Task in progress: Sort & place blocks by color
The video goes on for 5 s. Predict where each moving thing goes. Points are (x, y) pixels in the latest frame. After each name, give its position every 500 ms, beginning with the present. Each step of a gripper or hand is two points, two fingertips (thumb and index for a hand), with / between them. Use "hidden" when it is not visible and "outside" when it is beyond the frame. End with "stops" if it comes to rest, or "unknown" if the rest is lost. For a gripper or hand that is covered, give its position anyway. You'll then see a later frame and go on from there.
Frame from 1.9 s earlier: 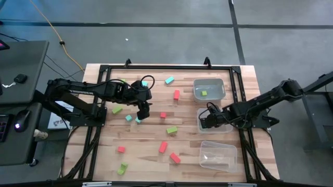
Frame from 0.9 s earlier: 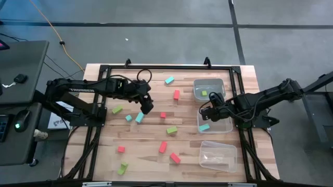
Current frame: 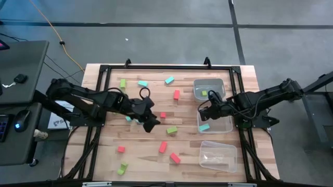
red block: (163, 147) (163, 147) (163, 147) (163, 147) (163, 147) (163, 147) (163, 147) (165, 147) (167, 147) (170, 144) (175, 137)
robot's left gripper: (158, 119)/(161, 123) (166, 127)/(170, 130) (167, 131)/(171, 134) (164, 137)/(169, 140) (161, 143)/(166, 146) (160, 146)/(165, 149) (160, 148)/(164, 151) (161, 148)/(163, 150) (165, 149)/(165, 149) (167, 149)/(167, 149) (172, 140)/(172, 140)
robot's right gripper: (201, 112)/(205, 110) (201, 115)/(204, 112) (200, 114)/(203, 111) (200, 112)/(203, 108) (200, 111)/(203, 107) (200, 111)/(203, 107) (200, 111)/(203, 107) (200, 111)/(203, 107) (200, 111)/(203, 107) (198, 117)/(200, 113) (193, 124)/(193, 117)

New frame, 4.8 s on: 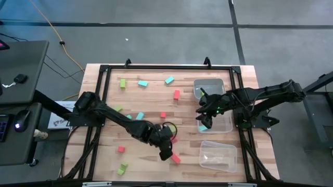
red block: (172, 141) (178, 130) (181, 128) (185, 125) (188, 123) (189, 123) (189, 123) (201, 135) (210, 151) hidden hidden
robot's left gripper: (170, 144)/(170, 145) (176, 134)/(176, 134) (182, 130)/(182, 131) (185, 130)/(185, 130) (187, 128)/(187, 128) (187, 126)/(187, 128) (184, 124)/(185, 131) (178, 124)/(179, 130) stops
robot's right gripper: (196, 119)/(198, 113) (192, 128)/(190, 120) (190, 127)/(188, 120) (189, 127)/(188, 120) (189, 125)/(188, 120) (189, 125)/(188, 121) (191, 125)/(190, 122) (202, 138)/(202, 134) (211, 153)/(212, 150) (215, 159)/(216, 156) (215, 159)/(217, 155)

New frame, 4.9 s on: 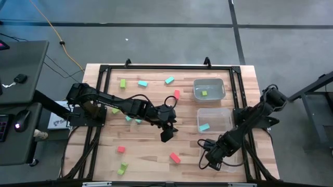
robot's left gripper: (176, 124)/(178, 131) (176, 124)/(178, 131) (176, 124)/(178, 131) (173, 122)/(174, 129) (156, 108)/(157, 114) (139, 93)/(142, 100) (133, 89)/(137, 95) (130, 89)/(135, 93) (129, 86)/(134, 90) stops
robot's right gripper: (215, 159)/(217, 155) (218, 159)/(219, 155) (217, 161)/(220, 154) (217, 162)/(221, 156) (209, 153)/(214, 148) (187, 133)/(190, 128) (177, 114)/(180, 107) (174, 103)/(175, 95) (170, 113)/(170, 105) (171, 126)/(169, 118) (172, 132)/(170, 125)

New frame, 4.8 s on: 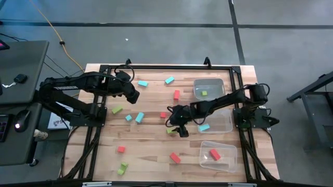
green block: (172, 130) (172, 130) (172, 130) (172, 129) (172, 126) (176, 110) (190, 90) hidden hidden hidden hidden
robot's left gripper: (129, 86)/(134, 90) (129, 86)/(134, 90) (129, 86)/(134, 90) (129, 86)/(134, 90) (129, 86)/(134, 90) (129, 86)/(134, 90) (129, 86)/(134, 90) (129, 84)/(134, 88) (125, 75)/(130, 79) (122, 70)/(127, 75) (122, 70)/(127, 74)
robot's right gripper: (172, 131)/(170, 124) (172, 133)/(170, 126) (173, 134)/(171, 127) (173, 132)/(172, 129) (173, 129)/(172, 126) (174, 114)/(174, 110) (186, 92)/(187, 88) (205, 83)/(208, 81) (208, 85)/(211, 84) (209, 92)/(212, 91) (210, 95)/(213, 94)

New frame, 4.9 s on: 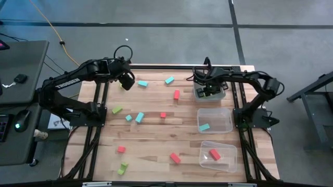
robot's left gripper: (122, 70)/(127, 74) (122, 70)/(126, 74) (122, 70)/(126, 74) (119, 68)/(125, 73) (124, 67)/(129, 73) (140, 72)/(141, 79) (145, 78)/(143, 85) (143, 80)/(141, 86) stops
robot's right gripper: (210, 94)/(213, 93) (209, 96)/(213, 95) (208, 97)/(213, 95) (206, 93)/(212, 91) (203, 82)/(209, 80) (197, 68)/(203, 65) (195, 66)/(201, 63) stops

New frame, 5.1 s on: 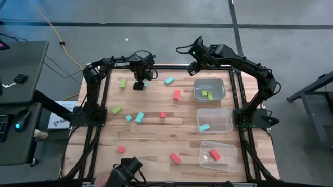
cyan block: (143, 83) (144, 82) (147, 82) (153, 81) (166, 76) (176, 66) (180, 62) hidden hidden hidden hidden
human hand: (114, 181)/(113, 171) (115, 182)/(115, 172) (117, 183)/(117, 173) (121, 183)/(120, 174) (134, 184)/(135, 175) (144, 181)/(147, 172) (148, 181)/(152, 173) (154, 181)/(156, 174) (156, 181)/(158, 175) (154, 182)/(156, 173) (149, 183)/(149, 175)
robot's left gripper: (142, 80)/(141, 86) (141, 82)/(141, 85) (142, 85)/(142, 85) (150, 84)/(150, 84) (164, 79)/(164, 79) (174, 67)/(174, 67) (176, 66)/(176, 66) (180, 66)/(180, 66) (181, 64)/(181, 64) (180, 63)/(180, 63) (174, 64)/(175, 67)
robot's right gripper: (195, 67)/(201, 64) (195, 67)/(201, 63) (195, 67)/(201, 63) (191, 73)/(196, 69) (187, 74)/(191, 72) (184, 71)/(188, 68) (181, 65)/(185, 63) (182, 64)/(186, 62) (182, 63)/(184, 62) (185, 66)/(186, 66) (192, 82)/(193, 81)

